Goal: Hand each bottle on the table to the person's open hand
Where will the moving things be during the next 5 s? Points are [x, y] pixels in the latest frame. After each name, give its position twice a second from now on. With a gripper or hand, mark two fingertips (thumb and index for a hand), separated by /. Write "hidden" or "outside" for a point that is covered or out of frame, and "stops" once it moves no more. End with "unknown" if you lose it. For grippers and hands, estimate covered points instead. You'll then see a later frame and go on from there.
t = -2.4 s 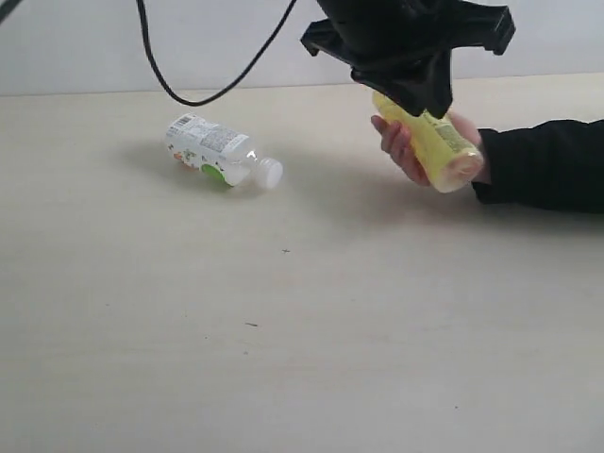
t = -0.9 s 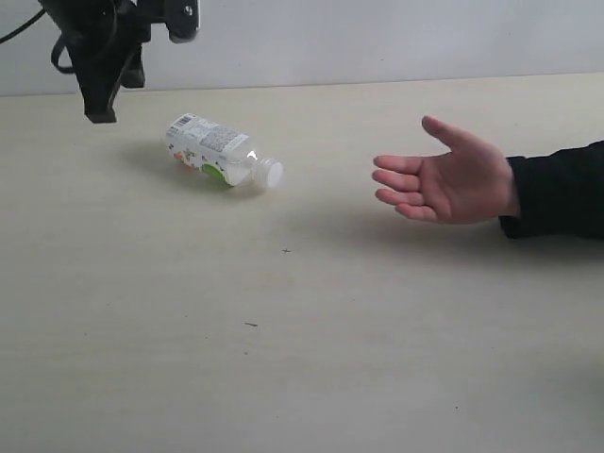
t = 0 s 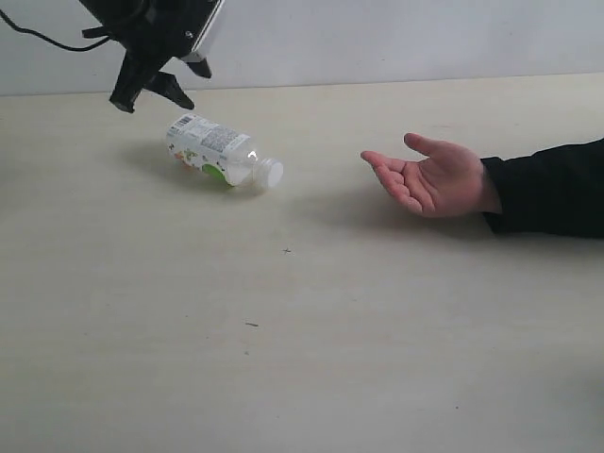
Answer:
clear bottle with white label: [221, 152] [221, 152] [221, 152] [221, 152] [222, 153] [224, 155] [229, 134] [234, 112] [367, 134] [407, 149] [422, 159]
robot's left gripper: [220, 82]/[202, 111] [266, 91]/[225, 151] [262, 107]/[223, 165] [263, 123]/[225, 178] [262, 128]/[222, 183] [253, 141]/[228, 176] [250, 119]/[230, 157] [255, 88]/[255, 129] [353, 112]/[411, 129] [455, 110]/[520, 84] [427, 145]/[478, 116]

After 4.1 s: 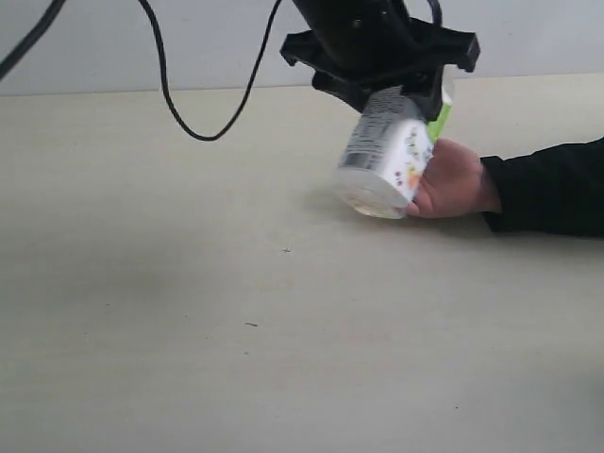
clear bottle with white label: [395, 142] [410, 151] [425, 160] [430, 164] [428, 163] [424, 161] [426, 162] [461, 156] hidden hidden hidden
person's hand: [412, 133]/[362, 158] [412, 133]/[362, 160] [412, 134]/[362, 162] [412, 134]/[361, 161] [413, 134]/[361, 158] [413, 133]/[361, 154] [414, 133]/[363, 152] [469, 118]/[404, 142] outside outside outside
robot's left gripper: [379, 113]/[443, 121] [452, 122]/[513, 93] [422, 152]/[472, 124] [419, 162]/[467, 135] [410, 167]/[477, 130] [402, 147]/[476, 112] [415, 103]/[430, 102] [368, 93]/[371, 93] [127, 223]/[128, 226] outside outside

